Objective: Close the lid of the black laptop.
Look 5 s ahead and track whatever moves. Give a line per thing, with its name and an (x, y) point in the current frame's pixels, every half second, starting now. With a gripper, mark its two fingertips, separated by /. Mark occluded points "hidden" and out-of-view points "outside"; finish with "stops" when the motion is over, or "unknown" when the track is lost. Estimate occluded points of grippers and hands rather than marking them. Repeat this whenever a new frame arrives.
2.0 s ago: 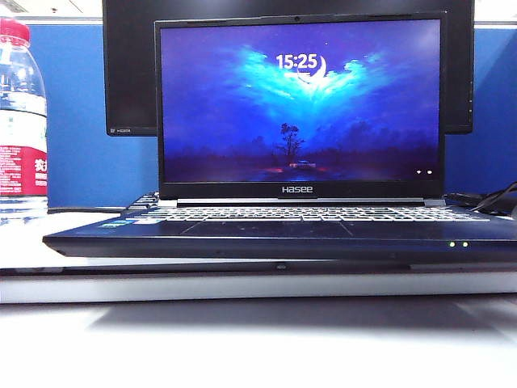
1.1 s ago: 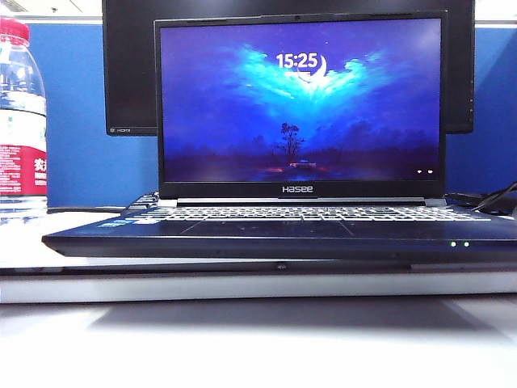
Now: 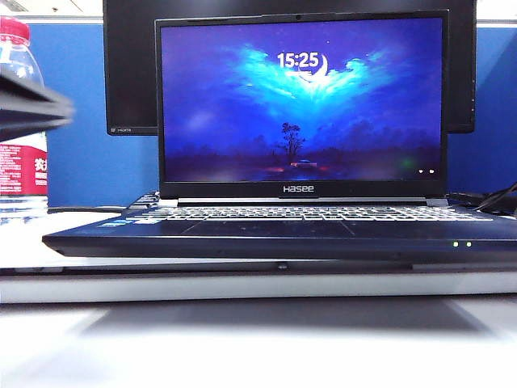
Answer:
robot's left gripper: (49, 106)/(49, 105) (229, 115)/(229, 114) (308, 207)/(309, 206) (355, 276)/(356, 275) (328, 262)/(329, 262) (331, 255)/(332, 255) (314, 257)/(315, 257) (311, 258)/(312, 258) (310, 258)/(310, 258) (309, 258)/(310, 259) (306, 261)/(307, 261)
robot's right gripper: outside outside outside outside outside (355, 1)/(355, 1) (338, 19)/(338, 19) (322, 31)/(322, 31) (331, 32)/(331, 32) (330, 75)/(330, 75) (329, 64)/(329, 64)

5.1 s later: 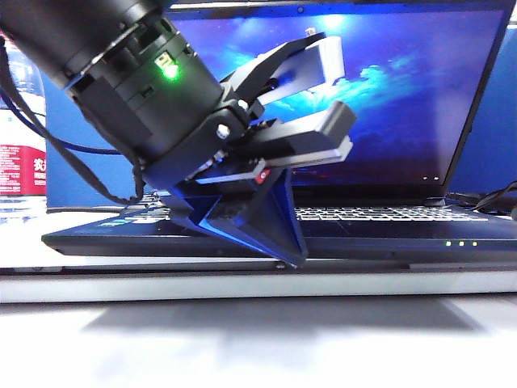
black laptop: (297, 136) (297, 140) (297, 144) (297, 146) (296, 149) (296, 150) (295, 156) (294, 165) (291, 178) (289, 202) (288, 229)
robot's left gripper: (306, 261)/(307, 261) (306, 261)/(307, 262) (305, 262)/(306, 262) (320, 265)/(320, 265) (361, 277)/(362, 277) (427, 281)/(428, 280) outside outside stops
robot's right gripper: (331, 65)/(331, 65) (313, 53)/(313, 53) (313, 48)/(313, 48) (314, 43)/(314, 43) (323, 44)/(323, 44) (325, 45)/(325, 45) (334, 70)/(334, 70) (347, 93)/(347, 93) (354, 124)/(354, 124) (346, 160)/(346, 160) (345, 181)/(345, 181)

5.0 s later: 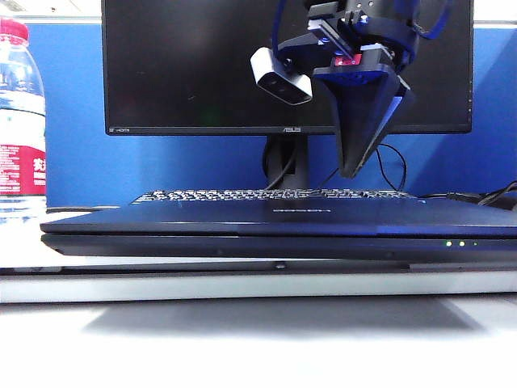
robot's right gripper: (345, 181)/(345, 181) (335, 156)/(335, 156) outside outside stops

